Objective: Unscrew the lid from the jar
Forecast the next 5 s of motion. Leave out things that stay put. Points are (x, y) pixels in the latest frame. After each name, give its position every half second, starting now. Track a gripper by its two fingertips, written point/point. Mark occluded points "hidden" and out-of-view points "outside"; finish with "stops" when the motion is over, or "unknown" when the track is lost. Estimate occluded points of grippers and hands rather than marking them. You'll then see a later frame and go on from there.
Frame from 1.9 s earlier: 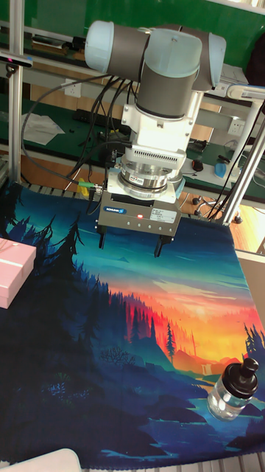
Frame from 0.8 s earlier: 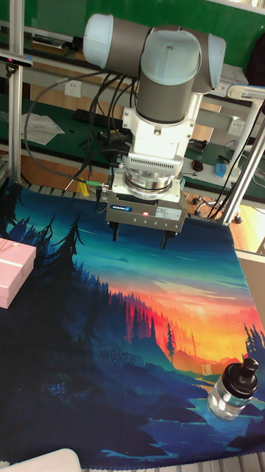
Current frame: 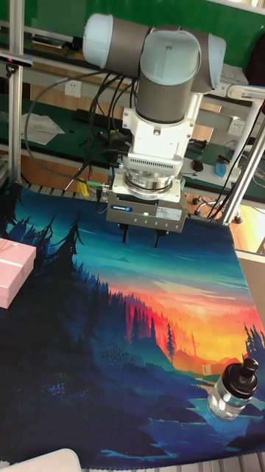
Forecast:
two-finger gripper: (125, 243)/(155, 247) (131, 245)/(146, 247) (135, 246)/(141, 247) (132, 248)/(138, 249) (129, 249)/(136, 250) (128, 249)/(134, 250) (127, 250)/(133, 250) (126, 250)/(132, 251) stops

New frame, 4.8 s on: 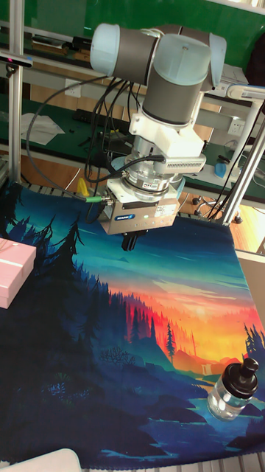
two-finger gripper: (125, 251)/(131, 250) (125, 250)/(131, 250) (125, 250)/(130, 249) (128, 250)/(133, 250) (133, 251)/(139, 251) (135, 254)/(141, 254) (133, 257)/(140, 258) (132, 260)/(139, 262) (134, 261)/(140, 262) stops

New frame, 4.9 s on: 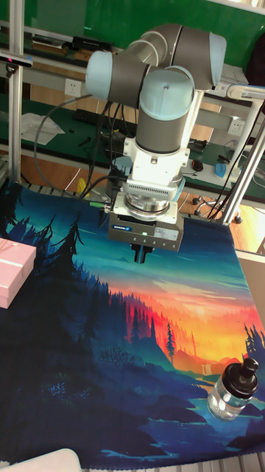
two-finger gripper: (136, 262)/(142, 263) (133, 261)/(139, 262) (130, 260)/(136, 261) (127, 259)/(133, 260) (124, 252)/(131, 253) (121, 245)/(128, 246) (124, 246)/(130, 247) (127, 249)/(133, 250) (140, 268)/(147, 269) (156, 292)/(162, 292) (164, 309)/(170, 309)

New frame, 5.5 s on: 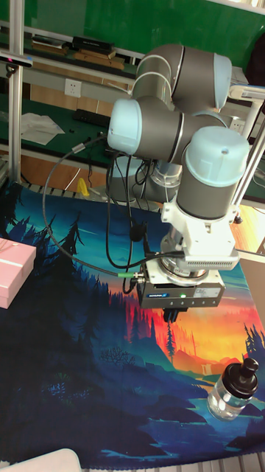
two-finger gripper: (166, 322)/(173, 322) (161, 328)/(167, 328) (156, 336)/(162, 336) (158, 345)/(165, 344) (173, 357)/(179, 356) (199, 372)/(205, 371) (200, 380)/(205, 378) (200, 389)/(205, 386) (206, 391)/(211, 388) (213, 386)/(217, 382) (217, 379)/(223, 371)

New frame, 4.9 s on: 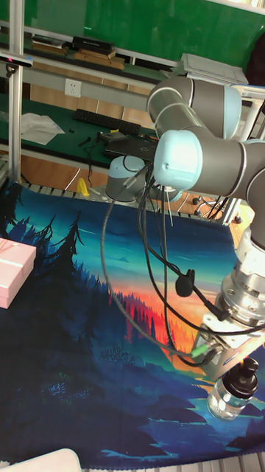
two-finger gripper: (217, 380)/(222, 374) (220, 372)/(229, 361) (225, 366)/(236, 351) (229, 368)/(241, 352) (234, 372)/(246, 355) (238, 376)/(250, 358) (241, 376)/(251, 361) (241, 375)/(250, 362) (241, 375)/(249, 363) stops

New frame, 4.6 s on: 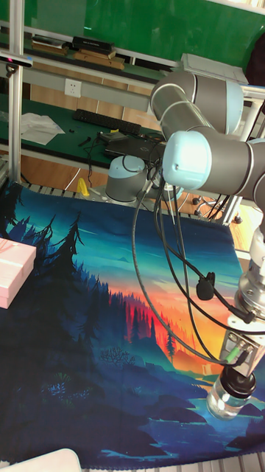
two-finger gripper: (241, 374)/(247, 364) (241, 373)/(247, 363) (243, 373)/(247, 363) (245, 373)/(248, 362) (245, 372)/(246, 361) (245, 373)/(243, 359) (244, 373)/(240, 356) (227, 365)/(229, 347) (206, 354)/(217, 337) (195, 348)/(210, 332) (201, 348)/(215, 338)

